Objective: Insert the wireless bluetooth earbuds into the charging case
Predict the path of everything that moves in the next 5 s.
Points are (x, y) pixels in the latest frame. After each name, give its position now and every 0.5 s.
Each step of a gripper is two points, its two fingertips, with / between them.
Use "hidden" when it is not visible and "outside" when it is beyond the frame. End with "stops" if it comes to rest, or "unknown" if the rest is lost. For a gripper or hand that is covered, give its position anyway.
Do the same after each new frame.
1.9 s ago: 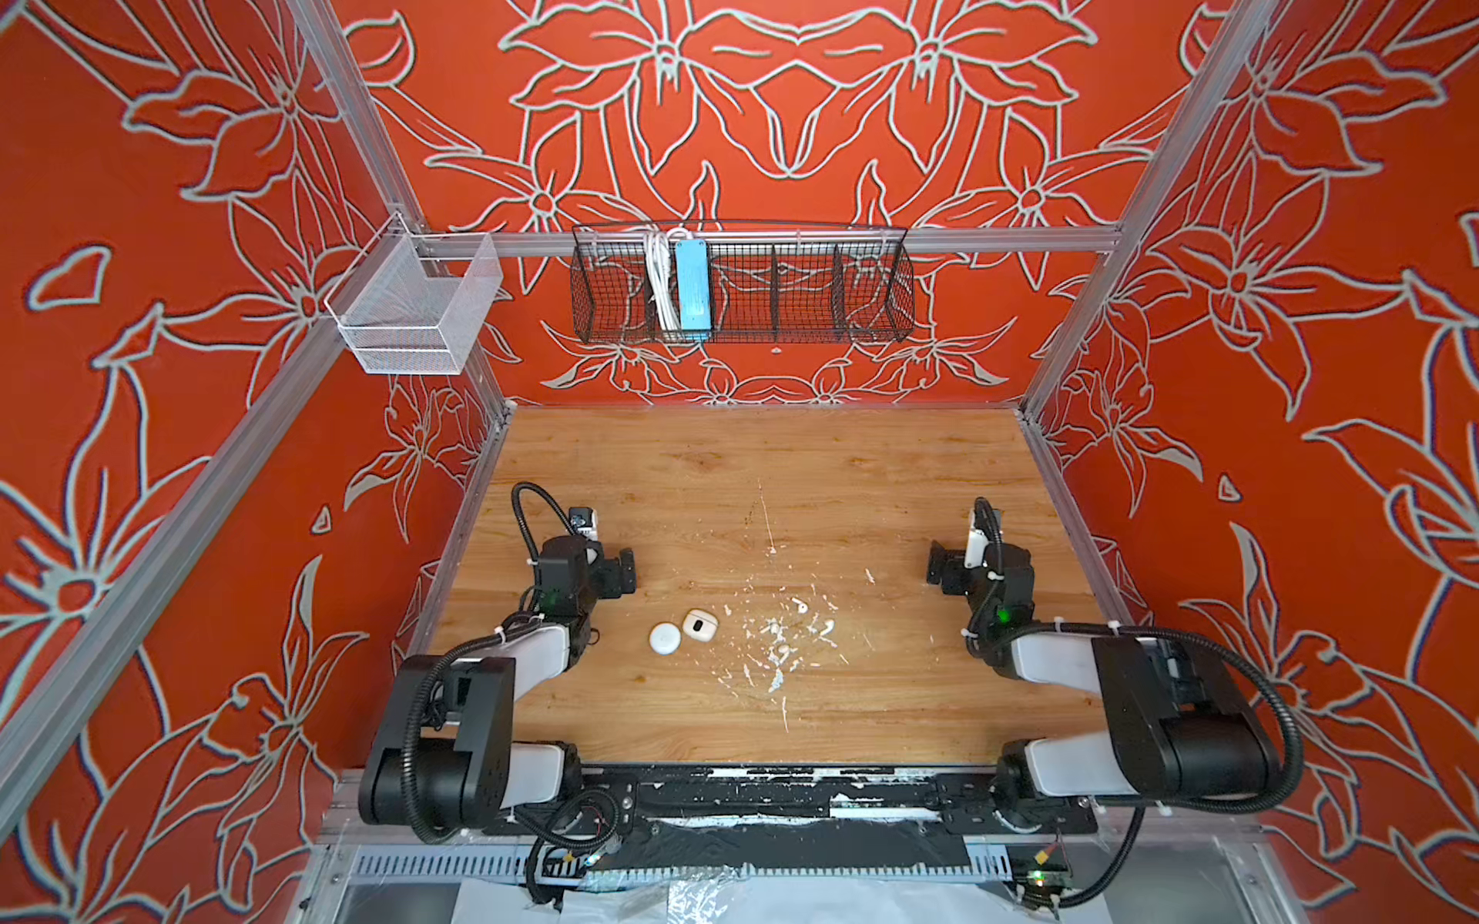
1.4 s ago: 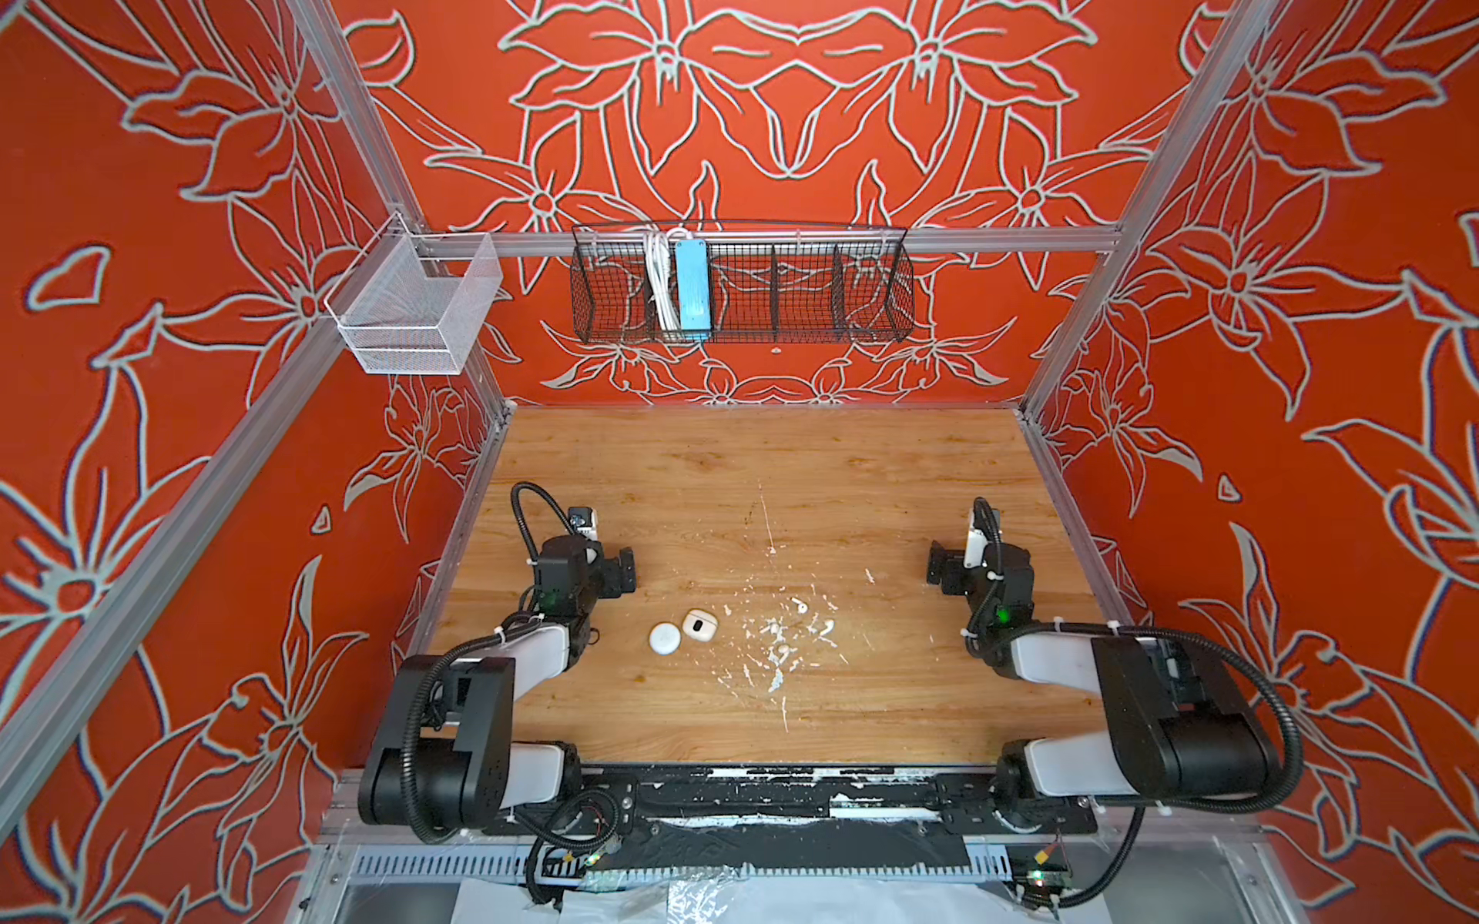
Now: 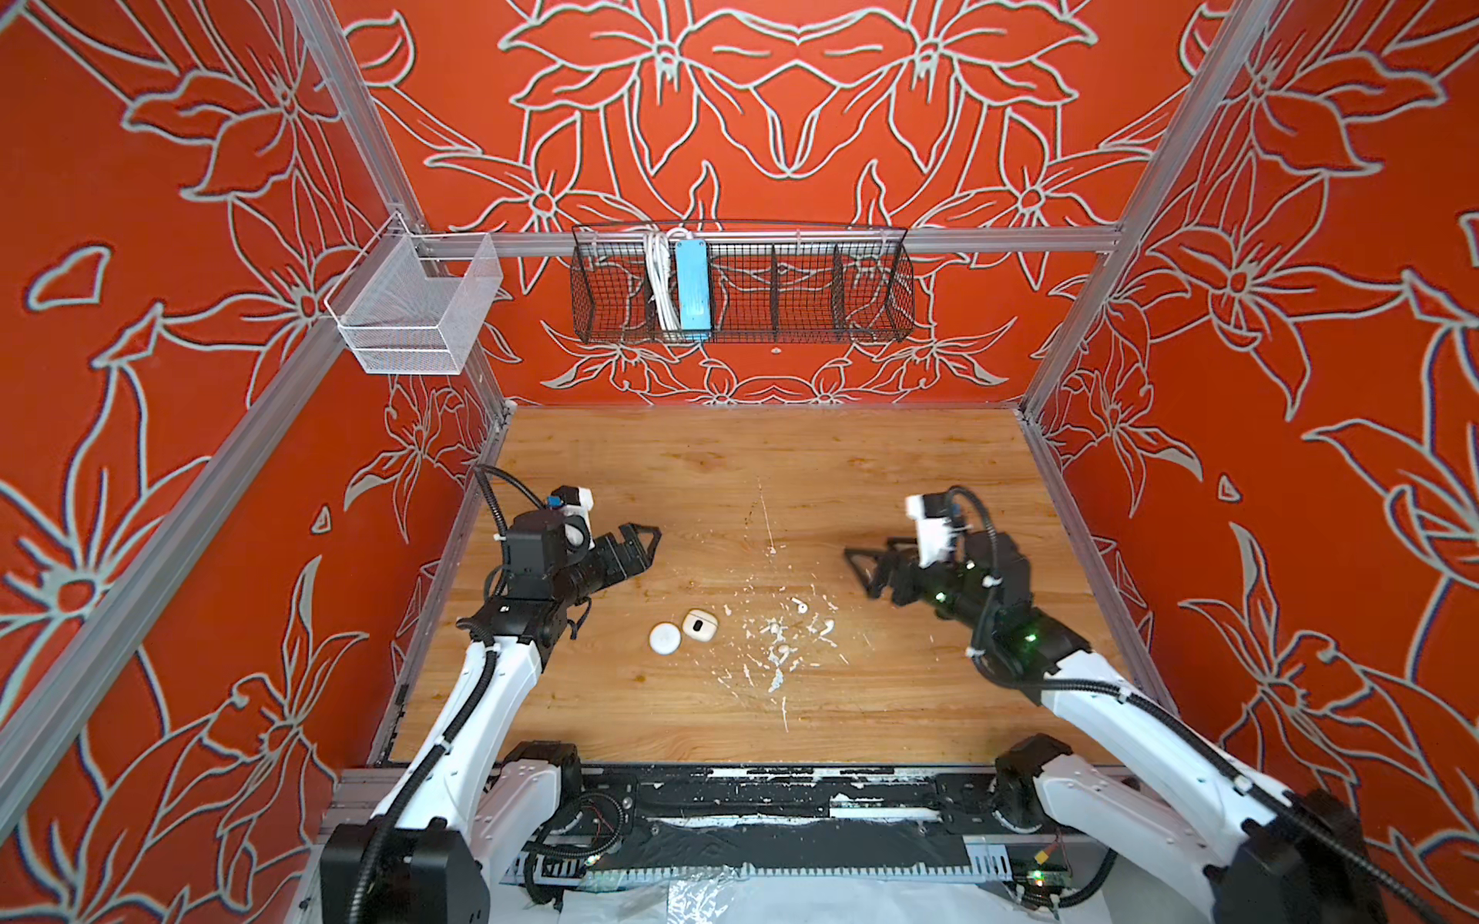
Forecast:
white earbud charging case with hinged lid: (700, 624) (700, 624) (700, 624) (700, 624) (700, 624) (715, 608) (742, 579) (772, 567) stops
left gripper: (659, 529)/(629, 527) (641, 575)/(619, 571) (636, 586)/(613, 584) (634, 587)/(612, 584) (633, 587)/(612, 583) (650, 587)/(633, 582) (681, 587)/(672, 582) (726, 599)/(722, 594) (765, 594)/(757, 584) (768, 591)/(755, 574) (767, 587)/(755, 570)
right gripper: (843, 552)/(892, 543) (739, 631)/(773, 606) (695, 636)/(719, 614) (691, 637)/(710, 614) (691, 636)/(708, 614) (705, 621)/(723, 598) (732, 594)/(752, 566) (763, 584)/(785, 554) stops

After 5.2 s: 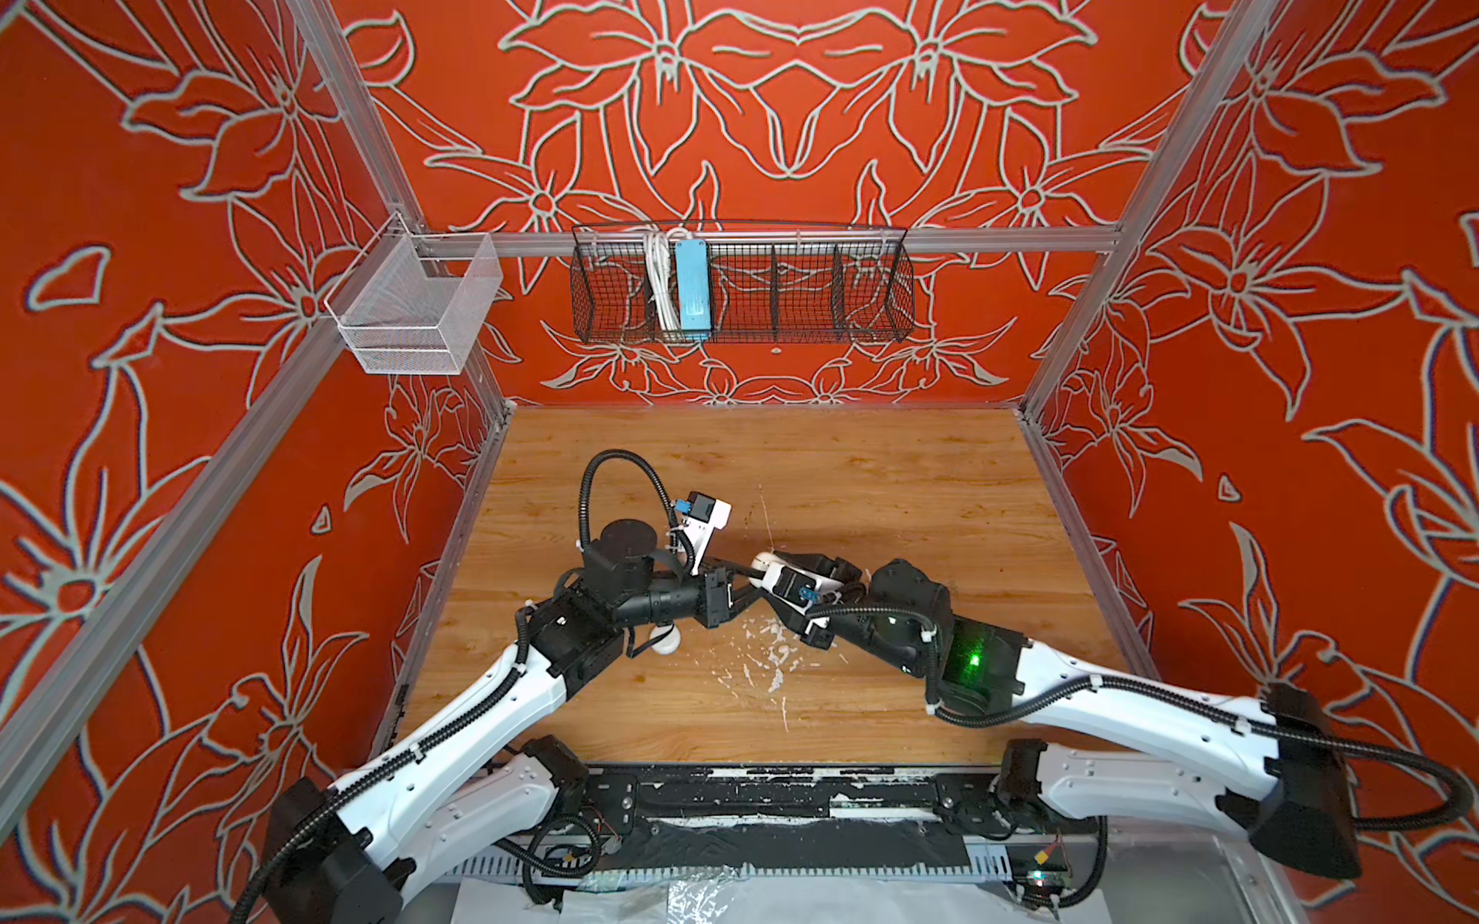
white earbud charging case with hinged lid: (765, 566) (751, 545) (745, 587) (744, 611) (748, 626) (753, 648) (756, 652) (756, 654) (757, 651) (757, 640) (733, 607)
left gripper: (767, 584)/(756, 568) (760, 557)/(744, 547) (751, 601)/(735, 586) (747, 625)/(733, 606) (749, 639)/(738, 617) (751, 659)/(746, 636) (753, 663)/(749, 640) (753, 665)/(749, 642) (755, 668)/(749, 644) (757, 660)/(747, 638) (739, 624)/(725, 609)
right gripper: (760, 582)/(776, 554) (758, 608)/(793, 543) (774, 617)/(805, 554) (764, 629)/(784, 576) (757, 635)/(768, 597) (760, 659)/(769, 622) (758, 661)/(765, 635) (758, 663)/(765, 635) (769, 652)/(773, 625) (779, 634)/(785, 606) (805, 613)/(819, 591)

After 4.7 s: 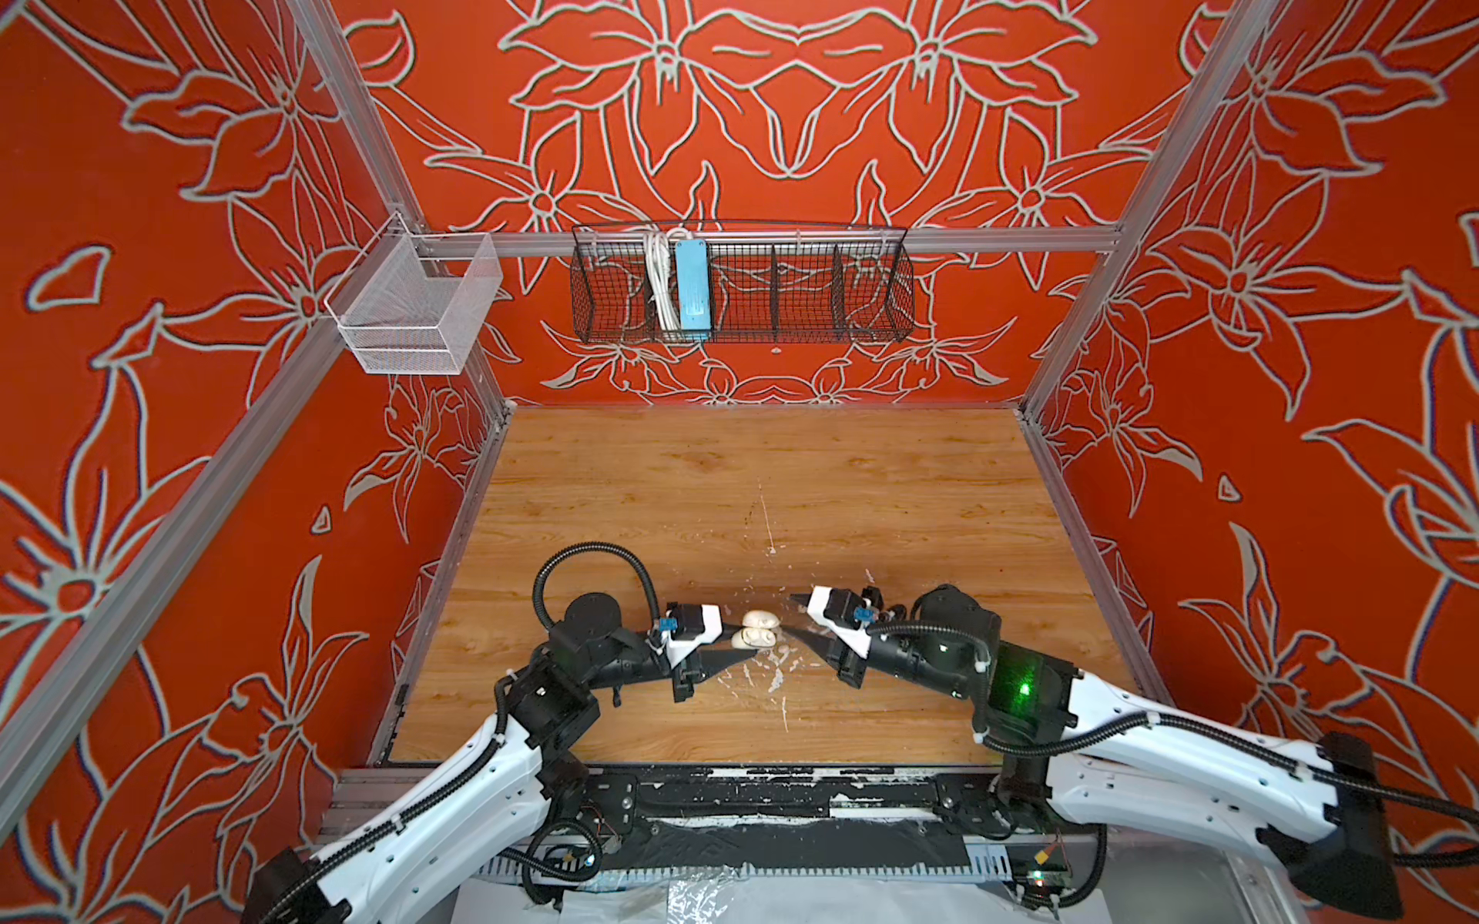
white earbud charging case with hinged lid: (756, 631) (713, 585) (696, 566) (704, 575) (693, 570) stops
left gripper: (758, 651)/(746, 631) (723, 600)/(706, 590) (709, 578)/(688, 572) (716, 589)/(695, 580) (707, 584)/(685, 579) stops
right gripper: (781, 626)/(790, 596) (826, 602)/(845, 587) (824, 614)/(841, 601) (772, 666)/(776, 640) stops

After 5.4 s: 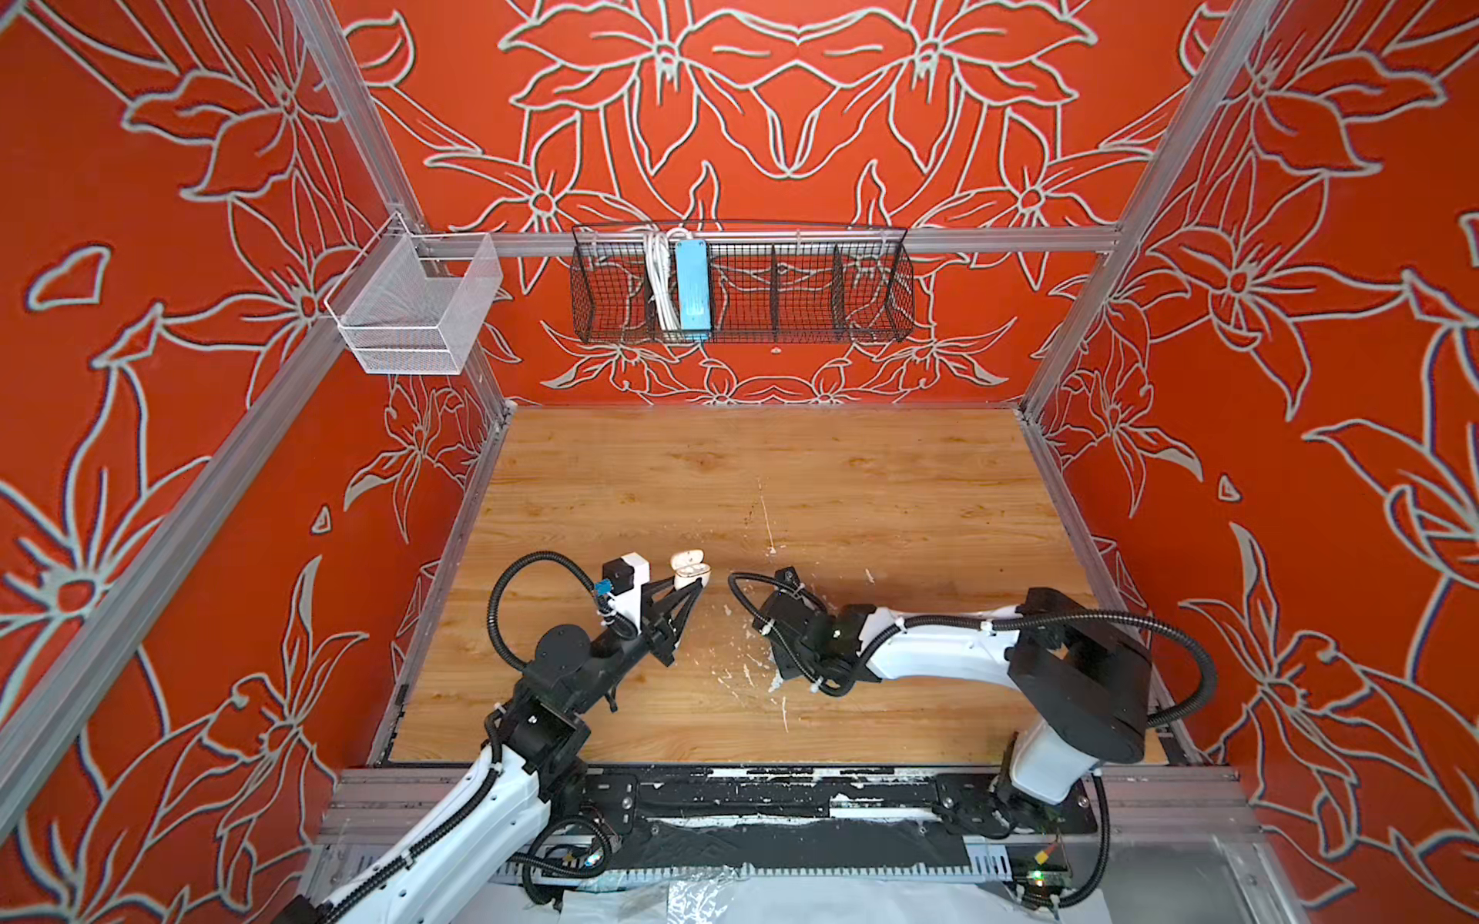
white earbud charging case with hinged lid: (689, 568) (689, 568) (698, 568) (710, 581) (712, 593) (712, 604) (712, 615) stops
white wireless earbud: hidden hidden hidden (721, 575) (723, 581) (725, 589) (728, 597) (724, 603) (720, 608) (716, 614) (715, 621)
left gripper: (703, 580)/(682, 577) (703, 580)/(682, 577) (710, 582)/(689, 576) (721, 599)/(698, 590) (723, 613)/(700, 601) (722, 625)/(699, 610) (721, 637)/(698, 620) (720, 641)/(697, 623) stops
right gripper: (779, 661)/(783, 649) (779, 661)/(783, 649) (789, 608)/(795, 600) (733, 583)/(746, 571) (720, 585)/(734, 571) (723, 591)/(737, 577) (725, 597)/(739, 583) (723, 603)/(736, 590) (719, 609)/(732, 597) stops

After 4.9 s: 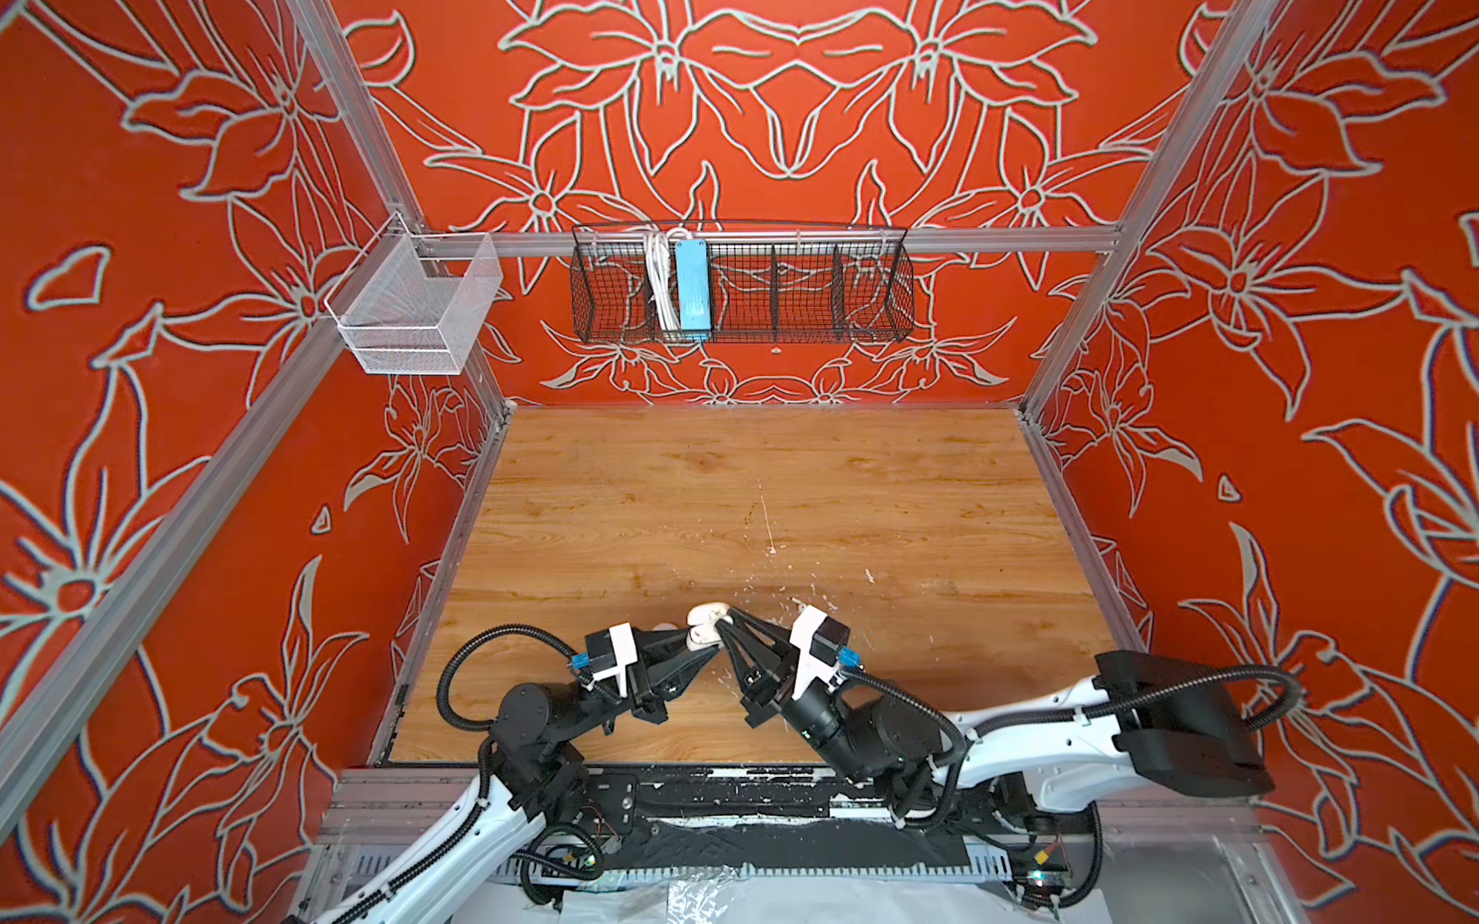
white earbud charging case with hinged lid: (707, 624) (707, 626) (702, 629) (680, 621) (672, 573) (661, 582) (663, 597) stops
white wireless earbud: (714, 621) (718, 622) (717, 630) (721, 659) (731, 674) (727, 675) hidden hidden hidden hidden hidden
left gripper: (719, 647)/(696, 631) (718, 650)/(695, 633) (711, 652)/(687, 636) (690, 645)/(663, 629) (685, 589)/(661, 584) (675, 594)/(654, 592) (675, 608)/(655, 606) stops
right gripper: (716, 621)/(728, 608) (722, 618)/(736, 606) (719, 622)/(732, 611) (731, 618)/(742, 609) (780, 580)/(798, 571) (753, 621)/(770, 612) (727, 661)/(745, 649) (717, 689)/(736, 671) stops

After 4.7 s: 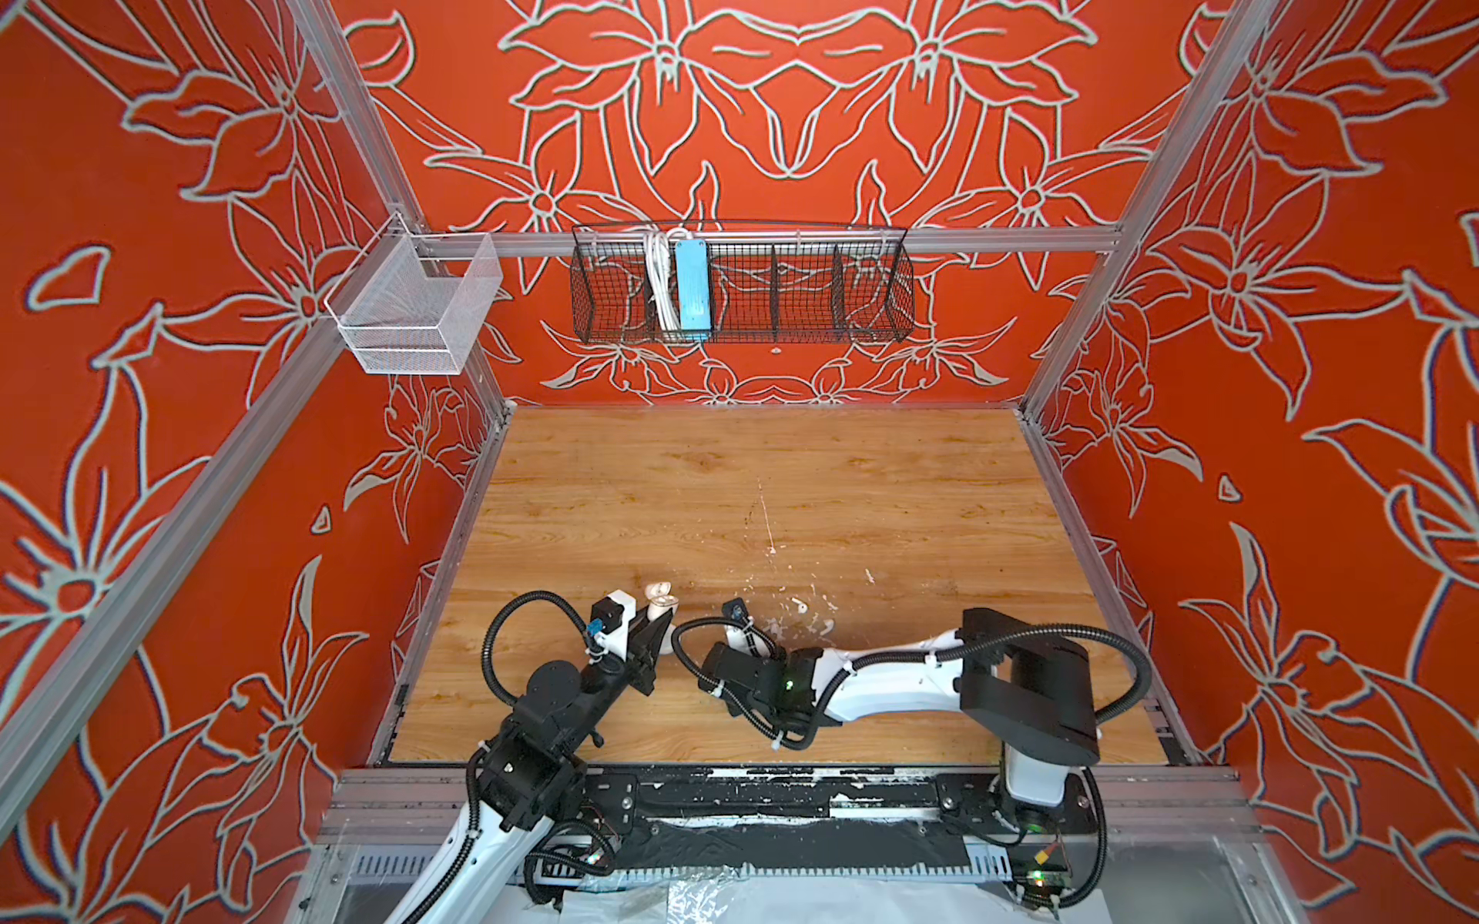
white earbud charging case with hinged lid: (659, 598) (659, 598) (659, 598) (647, 593) (639, 589) (651, 590) (680, 595) (716, 602) (723, 612) (714, 624) (712, 626)
left gripper: (673, 610)/(652, 608) (673, 610)/(652, 608) (673, 610)/(652, 608) (661, 603)/(640, 602) (653, 599)/(632, 598) (664, 602)/(643, 599) (692, 611)/(668, 605) (724, 622)/(701, 607) (728, 635)/(705, 615) (719, 649)/(696, 626) (716, 651)/(693, 628)
right gripper: (716, 684)/(735, 670) (716, 684)/(735, 670) (716, 681)/(733, 670) (718, 680)/(731, 670) (719, 679)/(730, 670) (726, 665)/(737, 657) (757, 597)/(766, 593) (741, 615)/(752, 600) (745, 623)/(758, 605) (739, 626)/(751, 607) (731, 628)/(742, 610)

